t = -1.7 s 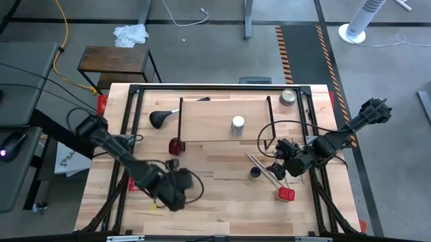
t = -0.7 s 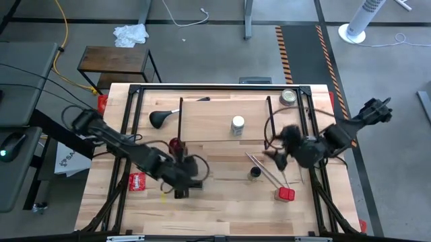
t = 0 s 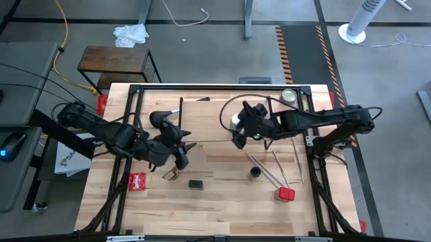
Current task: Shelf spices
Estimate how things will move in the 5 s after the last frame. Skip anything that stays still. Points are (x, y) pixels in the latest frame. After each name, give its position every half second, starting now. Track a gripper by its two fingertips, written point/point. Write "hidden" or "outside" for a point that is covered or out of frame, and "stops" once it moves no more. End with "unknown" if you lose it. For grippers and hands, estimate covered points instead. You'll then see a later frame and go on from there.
white-capped spice bottle: (237, 126) (232, 131) (229, 134) (229, 134) (230, 134) (233, 132) (232, 134) (230, 136) (230, 136) (230, 137) (225, 128)
robot's left gripper: (191, 132)/(197, 142) (191, 133)/(197, 142) (192, 135)/(197, 145) (192, 136)/(197, 145) (191, 135)/(197, 144) (200, 130)/(205, 141) (213, 119)/(217, 132) (218, 123)/(220, 139) (226, 131)/(227, 147) (225, 131)/(226, 145) (225, 132)/(226, 143)
robot's right gripper: (229, 131)/(240, 117) (229, 127)/(241, 115) (236, 145)/(235, 126) (235, 143)/(231, 126) (234, 143)/(230, 128) (238, 137)/(236, 128) (233, 140)/(232, 130) (233, 142)/(232, 132) stops

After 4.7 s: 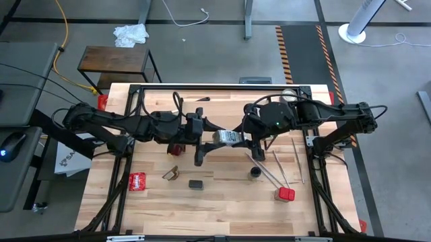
white-capped spice bottle: (230, 138) (222, 121) (213, 105) (205, 88) (218, 90) (230, 91) (252, 98) (253, 143) (234, 169) (224, 178) hidden
black-capped spice jar: (254, 173) (254, 173) (254, 173) (254, 173) (254, 173) (254, 173) (254, 173) (258, 169) (268, 158) (273, 152) (274, 151)
metal straw: (281, 169) (281, 169) (281, 169) (281, 169) (281, 169) (281, 169) (281, 169) (282, 169) (284, 169) (288, 169) (291, 169)
robot's left gripper: (226, 132)/(226, 145) (223, 132)/(223, 143) (196, 96)/(197, 107) (196, 87)/(194, 95) (208, 93)/(206, 102) (211, 96)/(210, 105) (205, 90)/(208, 107) (177, 84)/(185, 99) (177, 86)/(186, 100) stops
robot's right gripper: (233, 144)/(231, 134) (235, 144)/(234, 128) (228, 129)/(230, 112) (216, 107)/(216, 91) (219, 102)/(218, 87) (220, 97)/(219, 89) (249, 94)/(249, 84) (251, 164)/(252, 156) (233, 186)/(234, 178) (217, 184)/(218, 176) (216, 185)/(218, 169)

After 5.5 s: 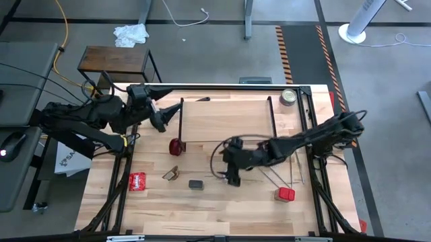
white-capped spice bottle: (228, 176) (228, 176) (228, 176) (217, 179) (209, 180) stops
wooden shelf with black legs: (228, 121) (228, 121) (228, 121) (228, 121) (228, 121) (225, 121) (221, 120) (217, 119) stops
dark red apple: (176, 147) (176, 147) (176, 147) (176, 147) (176, 147) (171, 145) (164, 143) (157, 141) (149, 141) stops
robot's left gripper: (175, 90)/(183, 105) (184, 154)/(185, 155) (174, 165)/(174, 165) (174, 165)/(174, 165) (174, 165)/(174, 165) (175, 161)/(175, 161) (176, 159)/(176, 159) (176, 160)/(176, 160) stops
robot's right gripper: (217, 172)/(219, 154) (244, 162)/(245, 158) (241, 174)/(241, 174) (225, 181)/(225, 181) (225, 175)/(225, 175) (272, 165)/(272, 165) (275, 143)/(275, 143) (275, 138)/(275, 138) (278, 149)/(282, 151) (277, 145)/(288, 150) (273, 146)/(282, 153)

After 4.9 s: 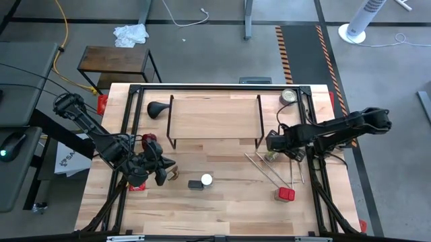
black-capped spice jar: (273, 154) (270, 151) (264, 149) (253, 159) (242, 184) (235, 200) (237, 205) (237, 206) hidden hidden hidden
wooden shelf with black legs: (215, 119) (215, 119) (212, 120) (207, 121) stops
robot's left gripper: (175, 163)/(175, 163) (175, 163)/(175, 163) (176, 160)/(176, 160) (180, 151)/(180, 151) (180, 153)/(180, 153) (179, 160)/(179, 160) (178, 161)/(178, 161) (177, 165)/(177, 165) (170, 197)/(170, 197) (176, 208)/(176, 208) (177, 208)/(177, 208)
robot's right gripper: (274, 146)/(284, 153) (271, 150)/(278, 155) (261, 145)/(266, 143) (256, 170)/(259, 163) (237, 193)/(240, 187) (229, 202)/(233, 194) (227, 212)/(234, 199) (231, 203)/(240, 191) (224, 210)/(225, 210) (225, 207)/(225, 207) (235, 205)/(235, 205)

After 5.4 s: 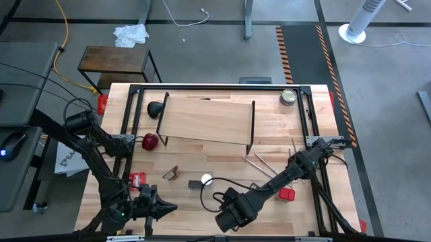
robot's left gripper: (177, 208)/(177, 208) (177, 207)/(177, 207) (178, 206)/(178, 206) (178, 207)/(178, 207) (181, 205)/(181, 205) (181, 204)/(181, 204) (181, 200)/(181, 200) (181, 200)/(181, 200) (181, 200)/(181, 200) (181, 199)/(181, 199) (194, 185)/(194, 185)
robot's right gripper: (245, 207)/(245, 207) (249, 212)/(249, 212) outside outside outside (268, 212)/(268, 212) (239, 229)/(239, 229) (234, 208)/(234, 208) (247, 204)/(247, 204) (261, 199)/(261, 199) (247, 197)/(247, 197)

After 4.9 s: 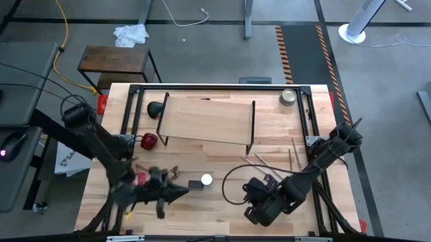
white-capped spice bottle: (207, 181) (207, 181) (207, 181) (207, 181) (207, 181) (206, 181) (203, 182) (199, 183) stops
small black block: (196, 185) (196, 185) (196, 185) (196, 185) (196, 185) (195, 185) (192, 185) (188, 186) stops
robot's left gripper: (190, 190)/(190, 190) (175, 167)/(175, 167) (169, 163)/(169, 163) (169, 160)/(169, 160) (165, 156)/(165, 156) (162, 159)/(162, 159) (157, 165)/(157, 165) (153, 130)/(153, 130) (148, 114)/(148, 114) (151, 122)/(151, 122) (156, 124)/(156, 124)
robot's right gripper: (248, 198)/(248, 198) (240, 194)/(240, 194) (219, 180)/(219, 180) (216, 178)/(216, 178) (213, 174)/(213, 174) (214, 179)/(214, 179) (205, 184)/(205, 184) (207, 178)/(207, 178) (208, 176)/(208, 176) (214, 161)/(214, 161) (217, 155)/(217, 155)

